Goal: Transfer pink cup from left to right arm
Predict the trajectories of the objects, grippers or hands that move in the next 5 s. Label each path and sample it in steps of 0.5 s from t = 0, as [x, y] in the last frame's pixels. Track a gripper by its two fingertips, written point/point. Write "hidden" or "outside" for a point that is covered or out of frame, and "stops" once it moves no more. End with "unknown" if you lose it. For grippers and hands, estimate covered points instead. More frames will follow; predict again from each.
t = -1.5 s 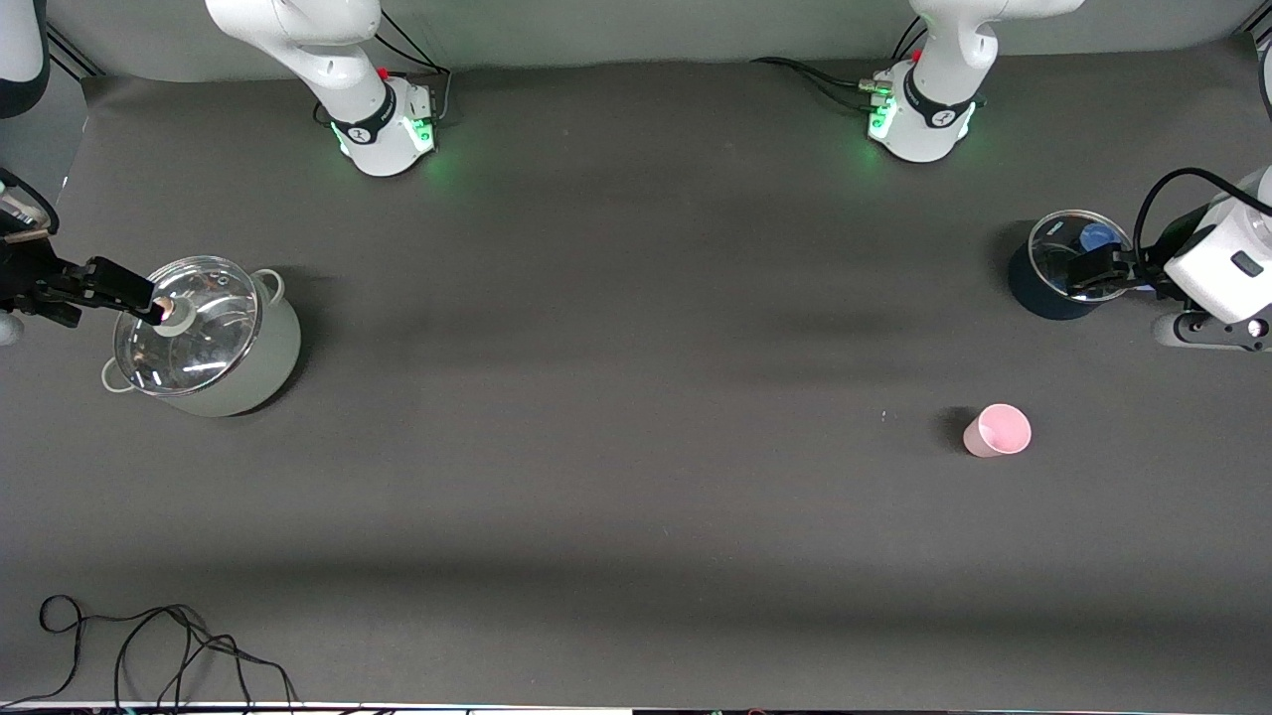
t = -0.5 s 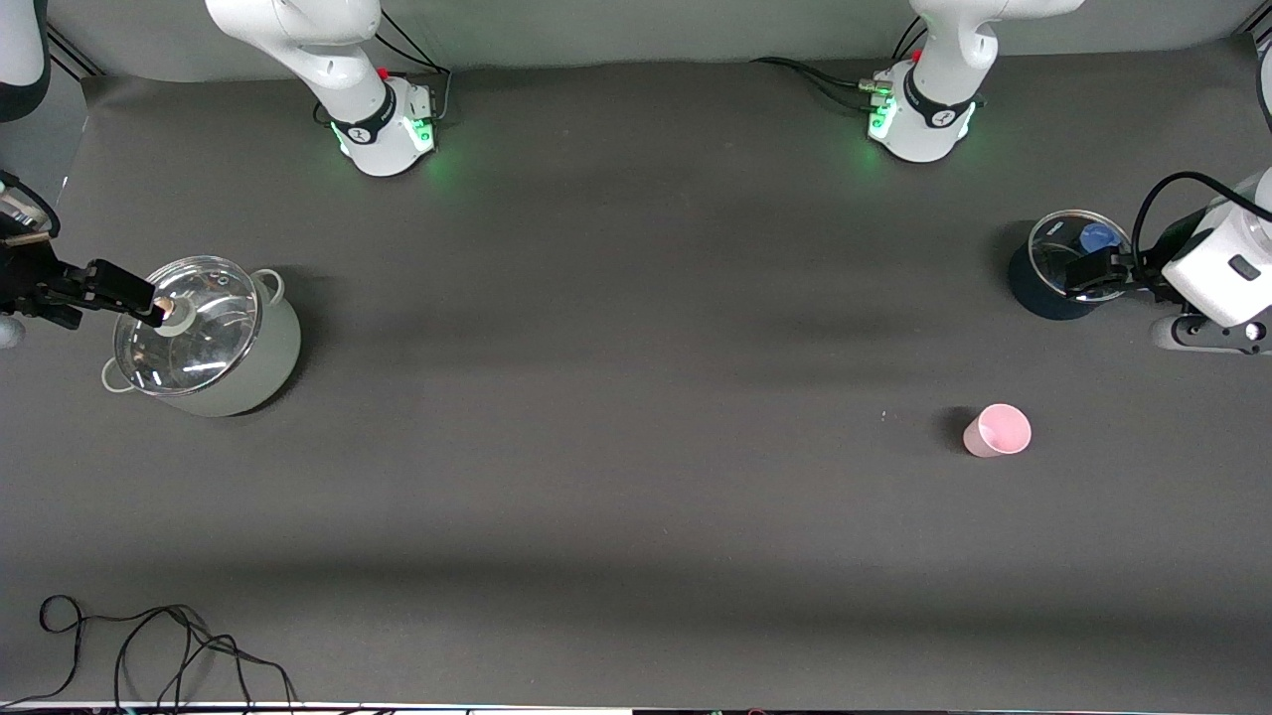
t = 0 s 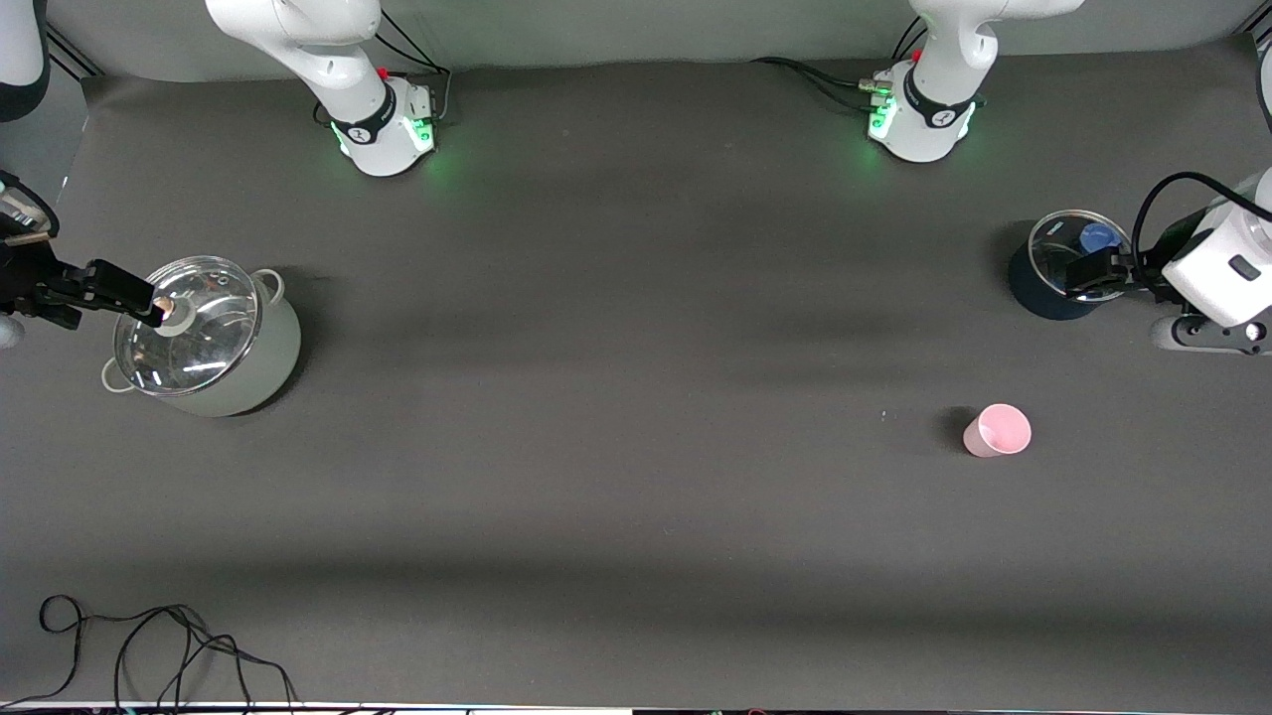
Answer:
robot's left gripper: [1072, 291]/[1154, 294] [1071, 291]/[1154, 295] [1071, 292]/[1153, 295] [1089, 310]/[1170, 322] [1145, 334]/[1212, 377] [1160, 374]/[1196, 431] [1117, 387]/[1140, 445] [1071, 385]/[1092, 439] [1023, 393]/[1048, 442] [991, 406]/[1016, 455] [972, 411]/[997, 460]

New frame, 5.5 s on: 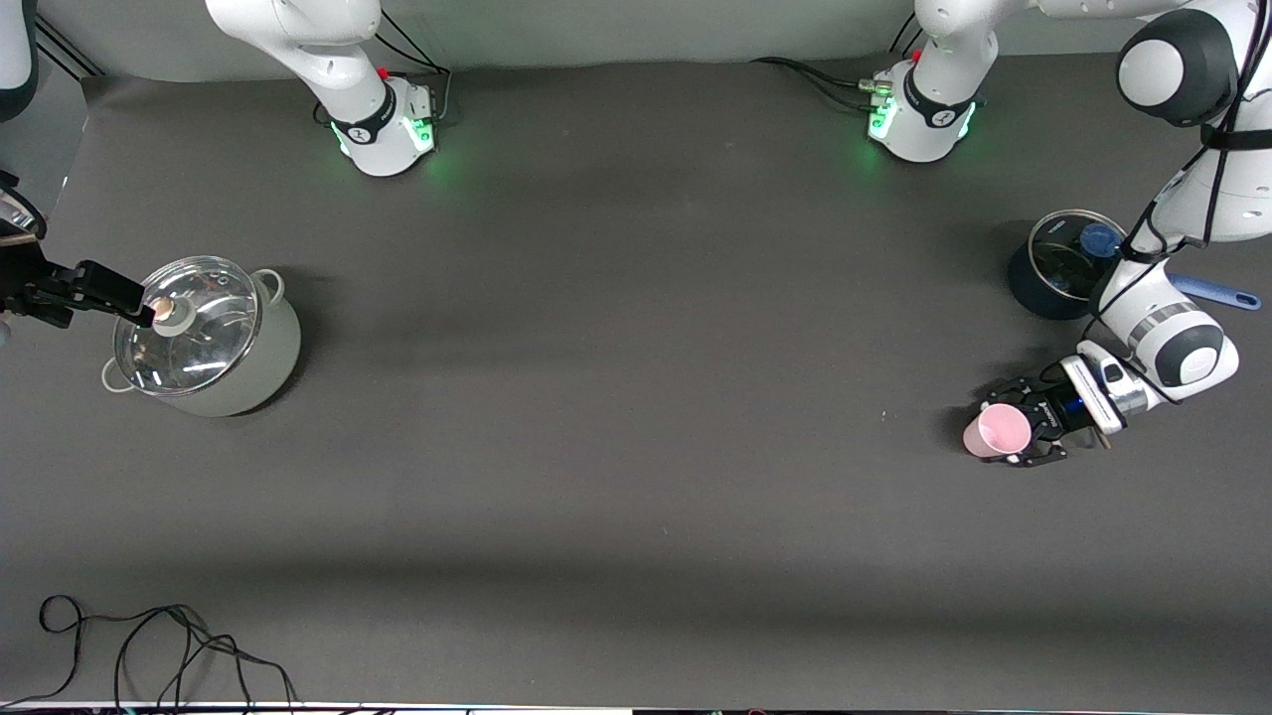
pink cup: [998, 431] [996, 434] [1007, 465] [940, 449] [824, 405] [712, 345] [636, 292] [626, 284] stops
robot's left gripper: [970, 421]/[990, 460] [969, 427]/[986, 460] [981, 452]/[999, 490] [939, 458]/[957, 499] [818, 395]/[839, 439] [700, 327]/[720, 374] [622, 280]/[641, 323] stops
robot's right gripper: [72, 320]/[148, 320] [72, 320]/[148, 320] [69, 320]/[143, 321] [107, 307]/[164, 328] [259, 276]/[298, 318] [403, 247]/[429, 301] [536, 242]/[556, 302] [585, 234]/[614, 290] [601, 219]/[634, 269] [617, 255]/[621, 261] [612, 263]/[614, 266]

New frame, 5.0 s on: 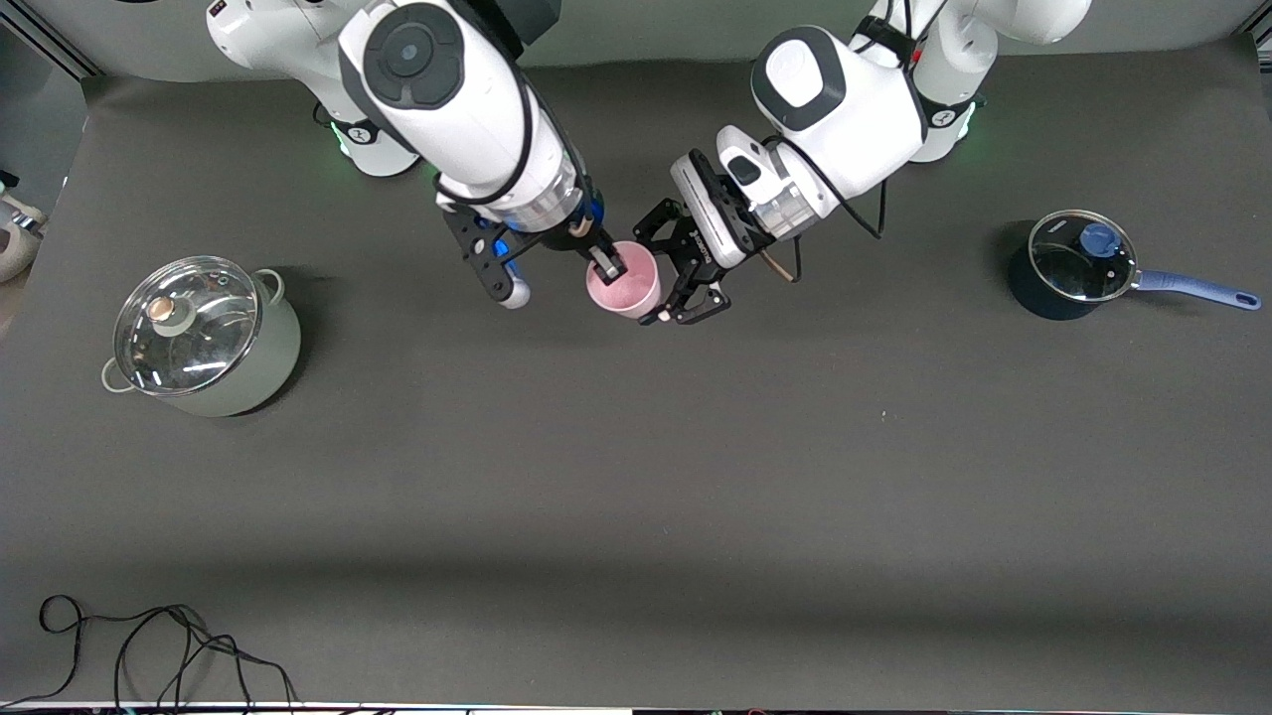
pink cup: [624, 280] [539, 296] [351, 300] [230, 315] [253, 358] [312, 375] [327, 380] [332, 384] stops
robot's left gripper: [618, 275]/[640, 321] [628, 274]/[662, 336] [691, 302]/[722, 365] [811, 272]/[839, 324] [952, 250]/[1001, 293] [1045, 259]/[1117, 269] [1069, 298]/[1150, 304] [1046, 313]/[1127, 317] [1055, 309]/[1136, 313] [1063, 300]/[1145, 303] [1076, 290]/[1159, 292]
robot's right gripper: [613, 262]/[615, 265] [533, 287]/[535, 290] [327, 288]/[330, 290] [189, 309]/[193, 309] [230, 355]/[233, 356] [297, 375]/[300, 375] [315, 379]/[317, 379] [304, 381]/[325, 385] [258, 370]/[310, 379] [143, 330]/[206, 337] [58, 278]/[132, 286]

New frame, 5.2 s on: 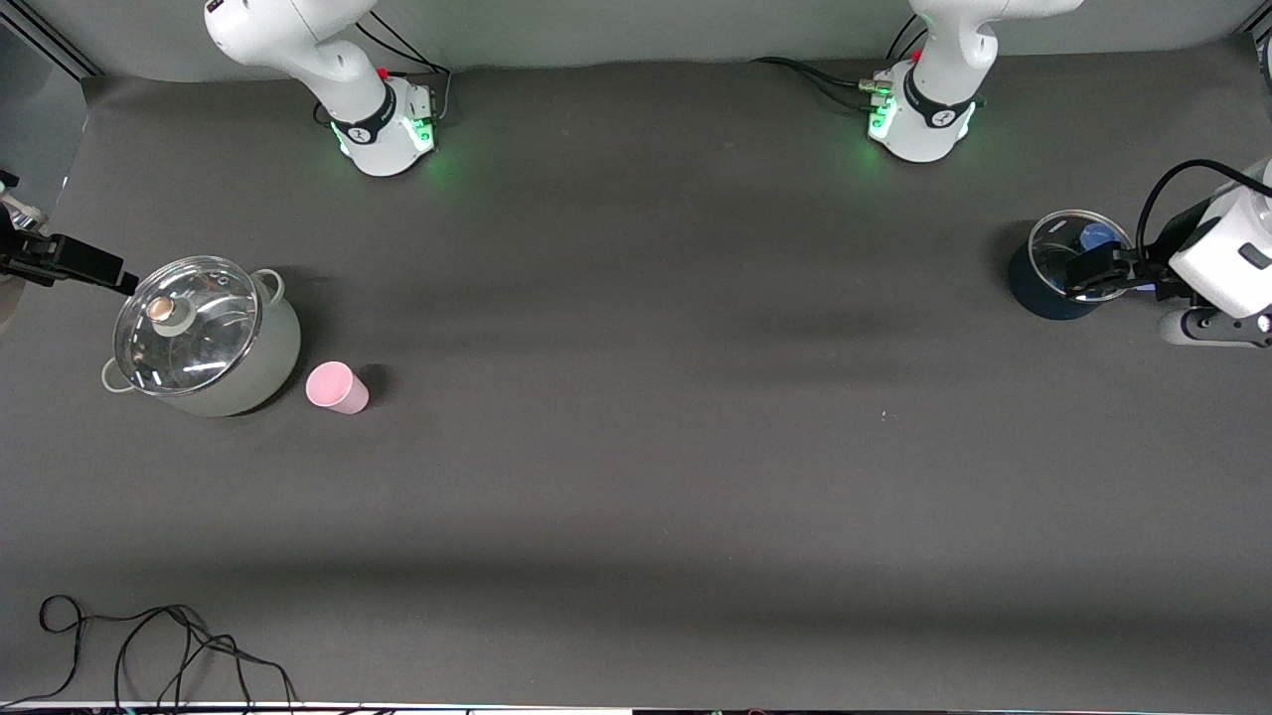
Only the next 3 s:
robot's right gripper: [58, 278]/[132, 287] [66, 282]/[141, 291] [38, 279]/[112, 286] [47, 278]/[121, 280] [76, 276]/[153, 275] [74, 283]/[153, 282] [84, 284]/[161, 282]

